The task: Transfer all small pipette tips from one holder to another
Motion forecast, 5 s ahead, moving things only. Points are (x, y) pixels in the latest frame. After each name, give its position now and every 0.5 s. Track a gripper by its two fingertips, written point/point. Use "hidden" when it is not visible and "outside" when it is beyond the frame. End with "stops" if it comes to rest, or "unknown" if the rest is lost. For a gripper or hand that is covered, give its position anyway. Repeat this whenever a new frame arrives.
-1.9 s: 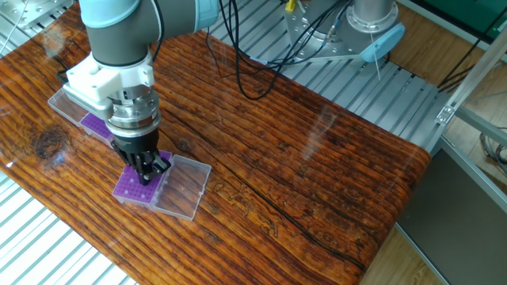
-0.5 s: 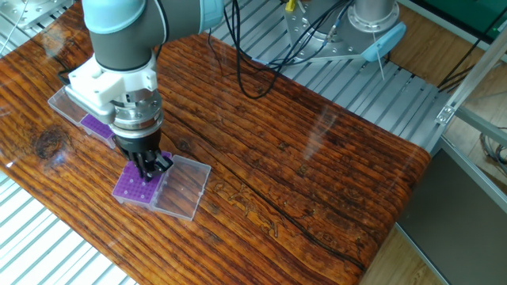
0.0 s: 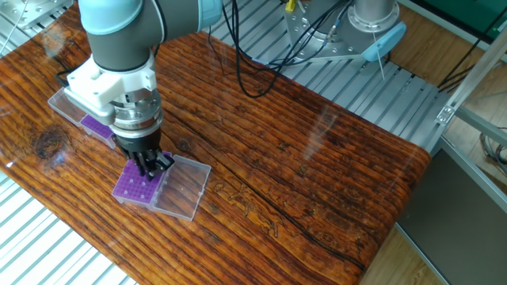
gripper: (153, 178)/(144, 172) (153, 176)/(144, 170) (150, 180)/(140, 173) (146, 172)/(141, 168) (146, 166)/(146, 166) (153, 171)/(146, 165) (156, 172)/(147, 165) (153, 177)/(144, 171) (151, 185)/(142, 178) stops

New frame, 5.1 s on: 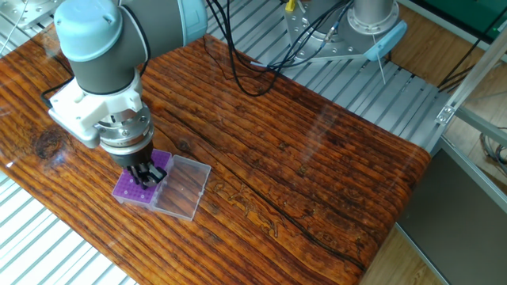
small clear pipette tip: (144, 185) (144, 185) (145, 187) (146, 189) (147, 189) (147, 189) (145, 192) (145, 192) (143, 192) (142, 187) (138, 177)
gripper: (148, 186)/(140, 181) (148, 187)/(141, 182) (147, 187)/(141, 183) (147, 191)/(141, 187) (145, 191)/(142, 189) (143, 190)/(143, 189) (143, 191)/(142, 191) (142, 191)/(142, 191) (142, 188)/(141, 187) (141, 183)/(141, 183) (136, 174)/(136, 174)

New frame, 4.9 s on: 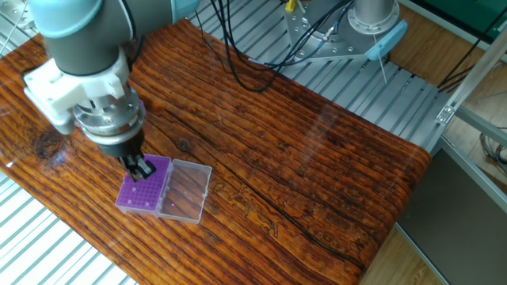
small clear pipette tip: (139, 180) (132, 164) (125, 147) (121, 135) (122, 131) (118, 133) (115, 132) (113, 123) (113, 116) (113, 108) (114, 107)
gripper: (137, 176)/(137, 176) (129, 160)/(129, 160) (123, 142)/(122, 142) (119, 132)/(119, 132) (120, 128)/(120, 128) (119, 129)/(118, 129) (113, 131)/(113, 131) (112, 123)/(111, 122) (112, 111)/(112, 111) (112, 106)/(112, 106) (112, 105)/(112, 105)

